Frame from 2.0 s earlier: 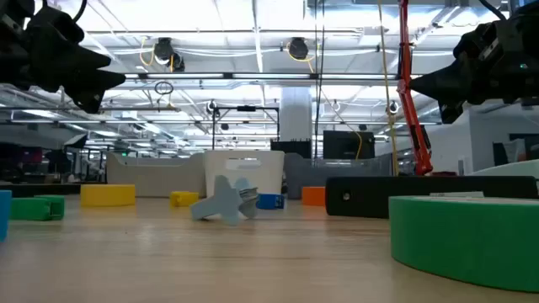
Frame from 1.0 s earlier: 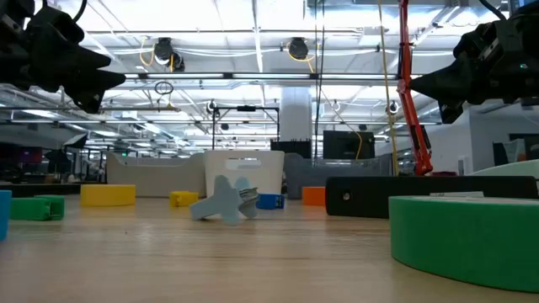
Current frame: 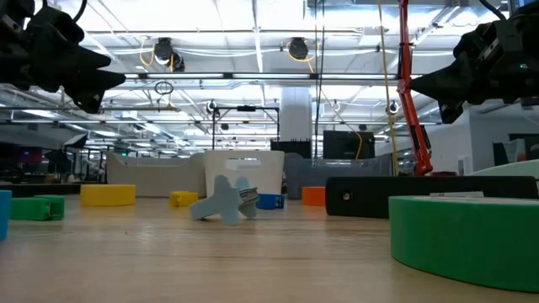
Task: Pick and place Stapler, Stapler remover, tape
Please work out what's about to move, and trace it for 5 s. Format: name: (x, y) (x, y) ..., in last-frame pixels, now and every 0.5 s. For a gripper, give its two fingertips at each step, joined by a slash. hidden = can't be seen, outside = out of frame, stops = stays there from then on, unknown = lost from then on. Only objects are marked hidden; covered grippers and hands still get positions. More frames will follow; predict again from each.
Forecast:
robot's right gripper: (410, 91)/(410, 91) (410, 90)/(410, 91) (410, 58)/(410, 59) (425, 70)/(425, 71) (480, 83)/(481, 84) (480, 78)/(502, 90) (448, 77)/(475, 92) (481, 126)/(509, 130) (484, 144)/(518, 148) (488, 172)/(526, 179) (532, 202)/outside

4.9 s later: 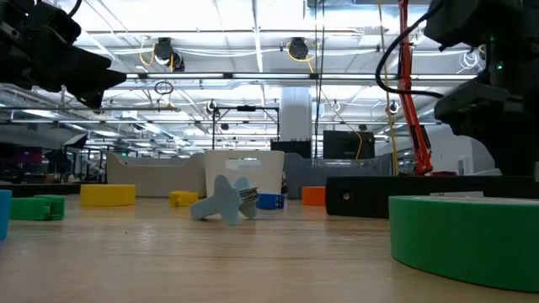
mint green stapler: (517, 181) (517, 181) (517, 181) (516, 180) (512, 177) (503, 169) (466, 137) (378, 87) (313, 66) (292, 58) (290, 56)
robot's left gripper: (125, 78)/(110, 66) (125, 78)/(110, 66) (125, 78)/(110, 65) (125, 78)/(110, 65) (127, 64)/(112, 49) (127, 44)/(112, 22) (134, 36)/(125, 14) (150, 39)/(142, 16) (191, 13)/outside (215, 6)/outside (249, 4)/outside
robot's right gripper: (527, 197)/outside (523, 212)/outside (533, 212)/outside (536, 214)/outside outside outside (508, 146)/(521, 157) (378, 85)/(385, 97) (304, 89)/(309, 93) (297, 80)/(302, 80) (297, 80)/(301, 78)

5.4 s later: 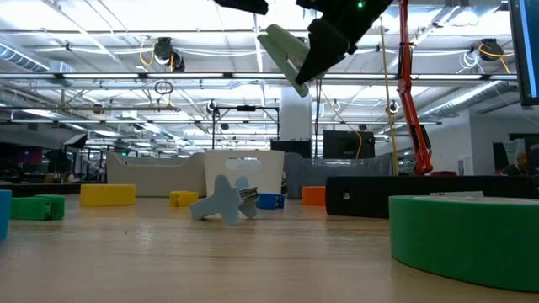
mint green stapler: (291, 58) (291, 58) (291, 57) (291, 57) (291, 57) (289, 56) (286, 54) (285, 53) (284, 53) (280, 58) (266, 75)
robot's left gripper: (266, 12)/(266, 10) (266, 16)/(267, 16) (267, 17)/(268, 16) (267, 16)/(270, 15) (266, 20)/(269, 20) (278, 32)/(281, 32) (282, 35)/(283, 35) (283, 34)/(284, 33) (285, 32)/(285, 30) (281, 38)/(281, 37) (266, 57)/(265, 59)
robot's right gripper: (299, 82)/(302, 80) (298, 82)/(301, 81) (298, 82)/(301, 80) (299, 82)/(301, 81) (298, 82)/(301, 80) (297, 80)/(299, 79) (292, 77)/(295, 76) (292, 76)/(294, 75) (290, 76)/(293, 74) (289, 76)/(292, 75) (292, 74)/(296, 72)

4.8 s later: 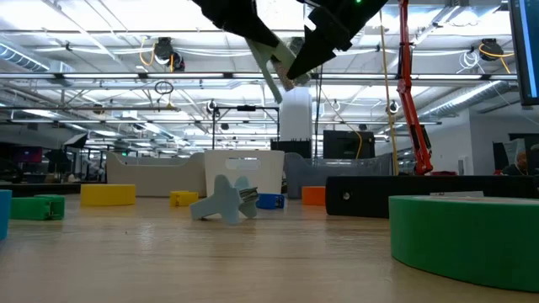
mint green stapler: (275, 65) (251, 87) (225, 95) (201, 102) (187, 120) (179, 136) (178, 148) (178, 155) (182, 162) (185, 163) (174, 164)
robot's left gripper: (275, 46)/(275, 46) (255, 69)/(255, 71) (227, 76)/(229, 77) (204, 83)/(206, 84) (187, 104)/(189, 104) (182, 120)/(184, 119) (182, 128)/(183, 126) (186, 132)/(186, 131) (194, 146)/(195, 144) (190, 148)/(191, 147) (190, 143)/(191, 142)
robot's right gripper: (290, 77)/(293, 75) (302, 72)/(306, 71) (330, 84)/(331, 82) (353, 107)/(351, 102) (348, 104)/(348, 100) (345, 102)/(347, 100) (343, 101)/(346, 99) (342, 100)/(345, 99) (335, 96)/(339, 95) stops

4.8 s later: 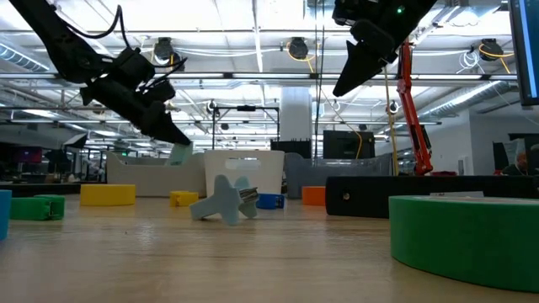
robot's left gripper: (190, 143)/(191, 142) (189, 144)/(190, 144) (186, 127)/(188, 126) (180, 106)/(183, 107) (168, 100)/(172, 101) (182, 122)/(190, 117) (185, 149)/(197, 144) (185, 150)/(197, 145) (187, 149)/(201, 143) (181, 153)/(203, 144) (180, 172)/(203, 166)

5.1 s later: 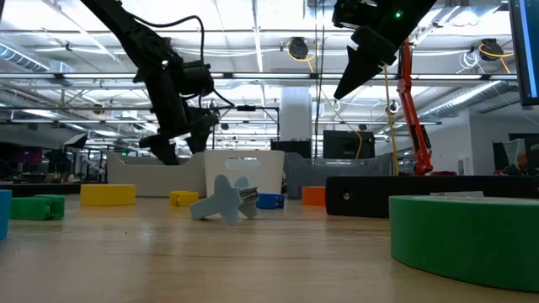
mint green stapler: hidden hidden hidden (179, 170) (176, 160) (173, 156) (173, 161) hidden hidden hidden hidden
robot's left gripper: (181, 174)/(204, 168) (186, 178)/(209, 172) (187, 178)/(201, 175) (187, 172)/(197, 170) (188, 153)/(196, 149) (183, 155)/(187, 150) (183, 169)/(186, 163) (179, 177)/(182, 172) (177, 174)/(180, 172) (172, 171)/(176, 171) (173, 153)/(178, 153)

